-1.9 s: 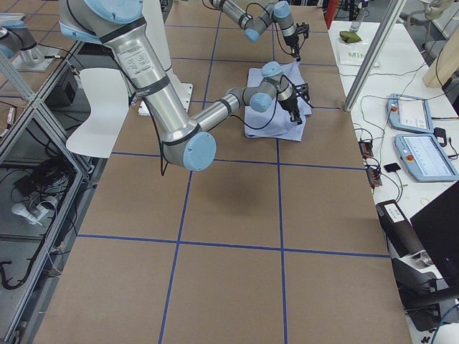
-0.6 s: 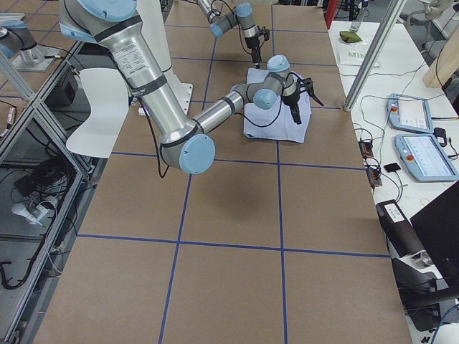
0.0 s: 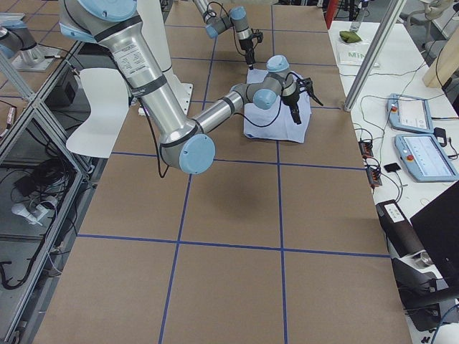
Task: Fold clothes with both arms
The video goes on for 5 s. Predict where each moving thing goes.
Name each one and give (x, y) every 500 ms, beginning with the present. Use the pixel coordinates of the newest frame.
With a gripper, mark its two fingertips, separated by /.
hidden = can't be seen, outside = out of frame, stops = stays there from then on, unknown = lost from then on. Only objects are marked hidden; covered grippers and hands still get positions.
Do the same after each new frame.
light blue shirt: (278, 105) (278, 105) (278, 105) (277, 103) (277, 101) (279, 97) (288, 89) (294, 85) stops
robot's left gripper: (254, 65)/(252, 71) (253, 67)/(251, 73) (252, 71)/(251, 74) (250, 73)/(250, 73) (255, 68)/(255, 68) (276, 55)/(276, 55) (303, 53)/(303, 53) (319, 52)/(319, 52) (311, 48)/(308, 54) stops
robot's right gripper: (296, 110)/(299, 123) (296, 110)/(298, 124) (296, 111)/(298, 125) (295, 110)/(298, 124) (295, 110)/(298, 124) (294, 110)/(297, 124) (293, 109)/(296, 123) (291, 103)/(293, 117) (281, 89)/(278, 102) (265, 90)/(258, 101) (265, 96)/(258, 107)

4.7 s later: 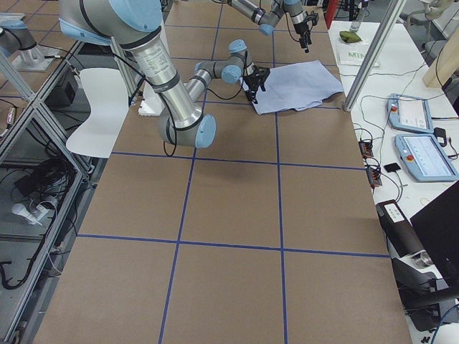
light blue shirt: (293, 87) (293, 87) (293, 87) (294, 87) (294, 87) (294, 87) (293, 87) (287, 88) (276, 92) (267, 95) (266, 95)
robot's left gripper: (310, 45)/(307, 53) (309, 45)/(307, 53) (309, 45)/(307, 53) (309, 45)/(306, 53) (308, 45)/(306, 53) (308, 45)/(306, 53) (309, 44)/(306, 52) (301, 43)/(298, 48) (274, 41)/(271, 43) (239, 44)/(237, 44) (223, 63)/(226, 63)
robot's right gripper: (264, 92)/(257, 104) (265, 97)/(258, 108) (265, 100)/(258, 111) (264, 100)/(257, 111) (264, 100)/(260, 107) (263, 101)/(262, 103) (263, 99)/(263, 100) (252, 99)/(252, 99) (231, 96)/(231, 96) (227, 94)/(227, 95) (226, 94)/(226, 94)

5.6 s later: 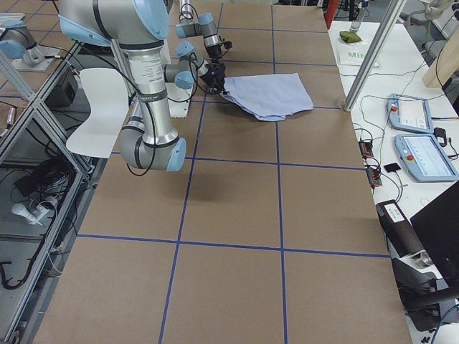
light blue shirt: (265, 95) (265, 95) (265, 95) (260, 93) (254, 92) (249, 91) (247, 92) (250, 92) (256, 90) stops
robot's left gripper: (220, 78)/(224, 79) (216, 80)/(220, 81) (212, 83)/(215, 84) (212, 84)/(214, 85) (213, 77)/(213, 77) (207, 54)/(207, 54) (223, 55)/(223, 55) (248, 56)/(248, 56) (267, 62)/(267, 62) (274, 69)/(274, 69) (275, 70)/(275, 70)
robot's right gripper: (226, 93)/(225, 94) (226, 93)/(225, 94) (226, 93)/(225, 93) (226, 93)/(225, 94) (224, 96)/(223, 97) (211, 87)/(211, 87) (222, 79)/(222, 79) (251, 74)/(251, 75) (275, 82)/(275, 83) (280, 89)/(280, 89) (280, 89)/(280, 89)

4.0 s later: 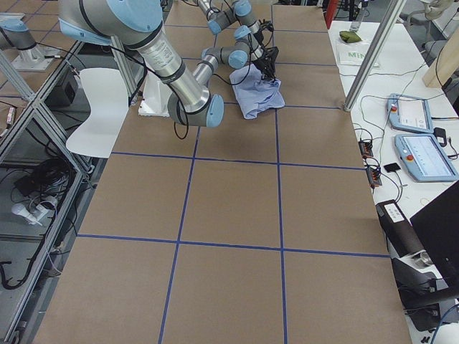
robot's left gripper: (266, 62)/(266, 62) (274, 69)/(274, 69) (275, 70)/(275, 70) (275, 66)/(276, 69) (276, 45)/(275, 51) (278, 15)/(273, 22) outside outside outside outside outside
robot's right gripper: (275, 82)/(275, 83) (280, 89)/(280, 89) (281, 89)/(280, 89) (284, 82)/(283, 89) (294, 81)/(295, 93) (292, 117)/(300, 131) (277, 163)/(287, 182) (246, 186)/(250, 210) (237, 197)/(241, 221) (231, 202)/(235, 226) (232, 200)/(236, 224)

